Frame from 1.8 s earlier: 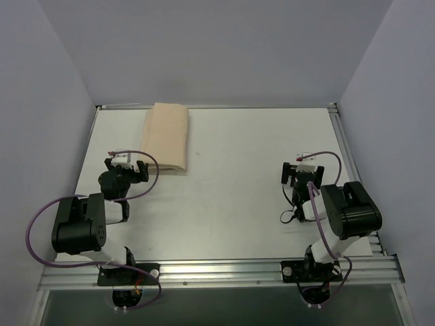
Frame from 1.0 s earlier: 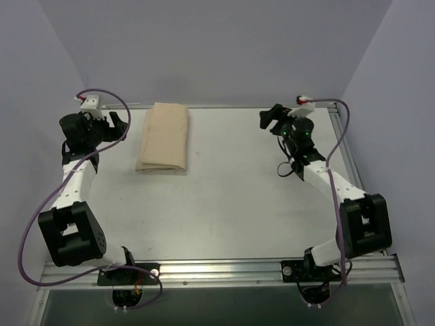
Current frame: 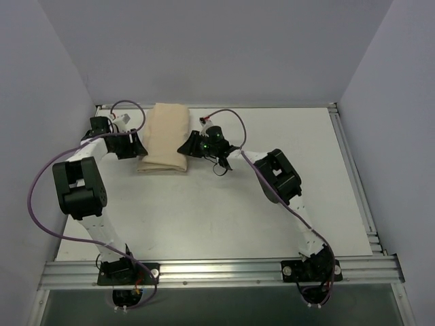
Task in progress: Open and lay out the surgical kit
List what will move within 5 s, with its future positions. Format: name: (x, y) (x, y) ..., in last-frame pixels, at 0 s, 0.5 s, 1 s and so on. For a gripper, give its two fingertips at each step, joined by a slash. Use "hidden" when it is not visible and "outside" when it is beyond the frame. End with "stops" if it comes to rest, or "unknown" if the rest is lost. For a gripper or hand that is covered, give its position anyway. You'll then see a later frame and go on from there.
beige wrapping cloth: (165, 138) (191, 154) (203, 161) (205, 162) (205, 162) (206, 162) (208, 162) (210, 162) (228, 165) stops
robot's left gripper: (138, 156)/(147, 153) (139, 156)/(150, 155) (162, 166)/(172, 167) (149, 161)/(161, 161) (148, 159)/(160, 160) (147, 159)/(159, 160) (147, 159)/(159, 160) (152, 154)/(164, 157) (206, 163)/(214, 178) (222, 181)/(226, 195) (226, 188)/(226, 189)
robot's right gripper: (178, 152)/(182, 152) (204, 164)/(206, 165) (221, 175)/(229, 176) (185, 170)/(201, 160) (187, 197)/(196, 185) (189, 187)/(194, 180) (191, 183)/(192, 181) (240, 154)/(242, 153) (273, 187)/(275, 187) (270, 182)/(286, 192) (270, 185)/(286, 194)

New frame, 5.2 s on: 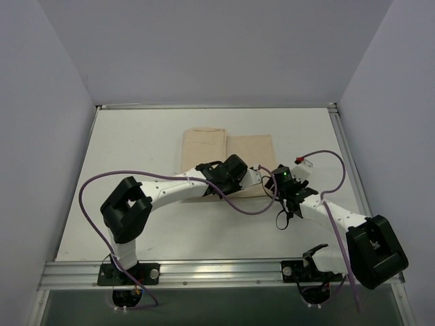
beige wrapping cloth: (228, 165) (228, 166) (212, 164) (207, 166) (203, 166) stops
robot's left gripper: (226, 188)/(226, 188) (204, 158)/(204, 158) (145, 162)/(145, 162) (135, 177)/(135, 177) (117, 185)/(128, 188) (139, 168)/(146, 169) (133, 176)/(140, 176) (134, 133)/(143, 133) (139, 141)/(147, 141) (146, 141)/(148, 141) (147, 140)/(147, 140)
robot's right gripper: (272, 182)/(286, 191) (270, 184)/(282, 191) (266, 179)/(278, 186) (264, 179)/(277, 186) (265, 174)/(280, 181) (256, 166)/(259, 166) (273, 168)/(275, 169) (270, 134)/(272, 135) (267, 143)/(275, 144) (267, 143)/(272, 144) (269, 142)/(271, 143)

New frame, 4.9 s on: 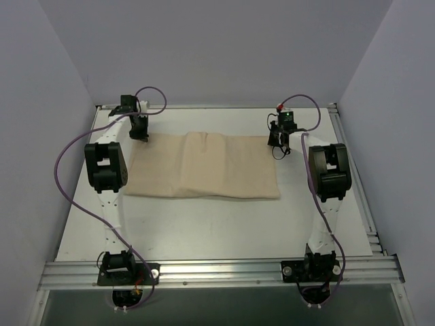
robot's left gripper: (148, 141)/(148, 141) (146, 137)/(146, 137) (145, 137)/(145, 137) (144, 138)/(144, 138) (139, 138)/(142, 138) (136, 142)/(141, 142) (137, 143)/(143, 143) (137, 147)/(143, 147) (136, 145)/(144, 145) (132, 139)/(140, 138) (138, 143)/(141, 143)
robot's right gripper: (269, 143)/(272, 143) (267, 139)/(268, 139) (265, 136)/(268, 136) (262, 131)/(269, 132) (262, 136)/(269, 137) (259, 139)/(267, 140) (259, 144)/(268, 145) (262, 145)/(265, 146) (261, 143)/(263, 143) stops

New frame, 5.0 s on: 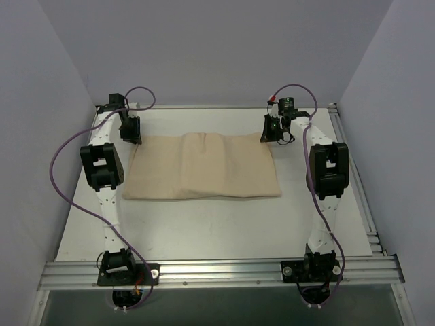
robot's left gripper: (138, 143)/(141, 143) (141, 141)/(141, 141) (139, 131)/(139, 131) (140, 130)/(140, 130) (138, 139)/(138, 139) (133, 143)/(138, 144) (144, 117)/(156, 120) (147, 137)/(163, 137) (144, 147)/(161, 147) (153, 148)/(153, 148) (135, 173)/(135, 173)
robot's right gripper: (261, 141)/(263, 141) (262, 140)/(263, 141) (264, 133)/(265, 133) (267, 145)/(268, 146) (271, 192)/(273, 193) (266, 201)/(268, 202) (264, 205)/(266, 206) (264, 206)/(266, 206) (264, 206)/(266, 206) (264, 205)/(266, 205) (271, 203)/(273, 203)

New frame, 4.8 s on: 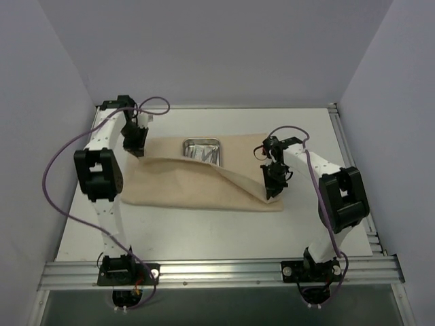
beige wrapping cloth: (201, 173) (201, 177) (201, 187) (202, 196) (202, 200) (203, 203) (203, 203) (212, 192) (213, 187) stops
steel tray of surgical instruments: (202, 164) (202, 164) (202, 164) (202, 164) (202, 164) (202, 164) (202, 164) (209, 149) (212, 144) stops
robot's left gripper: (144, 159)/(144, 159) (132, 207)/(132, 207) (116, 213)/(125, 230) (107, 208)/(119, 227) (108, 166)/(124, 183) (119, 144)/(137, 145) (135, 153)/(141, 152) (146, 136)/(146, 136) (148, 130)/(155, 130) (151, 130)/(162, 131) (149, 177)/(158, 178)
robot's right gripper: (268, 199)/(270, 199) (274, 211)/(276, 211) (273, 220)/(285, 220) (272, 181)/(291, 183) (268, 140)/(283, 143) (260, 137)/(273, 139) (259, 138)/(260, 139) (270, 124)/(271, 125) (275, 118)/(279, 121) (280, 121)/(285, 123) (255, 185)/(257, 186)

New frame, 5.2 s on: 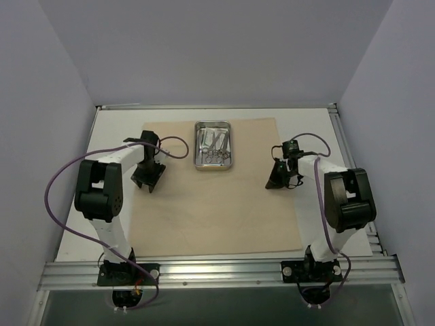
steel tray of surgical instruments: (213, 145) (213, 145) (213, 145) (213, 145) (213, 145) (213, 145) (214, 145) (234, 146) (245, 154) stops
robot's left gripper: (142, 187)/(151, 191) (143, 174)/(154, 179) (140, 194)/(150, 200) (143, 184)/(155, 191) (147, 154)/(161, 159) (152, 159)/(166, 162) (150, 156)/(164, 159) (146, 156)/(160, 159) stops
robot's right gripper: (267, 187)/(268, 187) (249, 177)/(250, 177) (244, 199)/(246, 199) (261, 165)/(267, 167) (237, 130)/(247, 132) (230, 139)/(236, 140) (230, 140)/(232, 141) (251, 138)/(253, 138) (254, 142)/(255, 141) (260, 124)/(271, 122) (269, 153)/(280, 158)

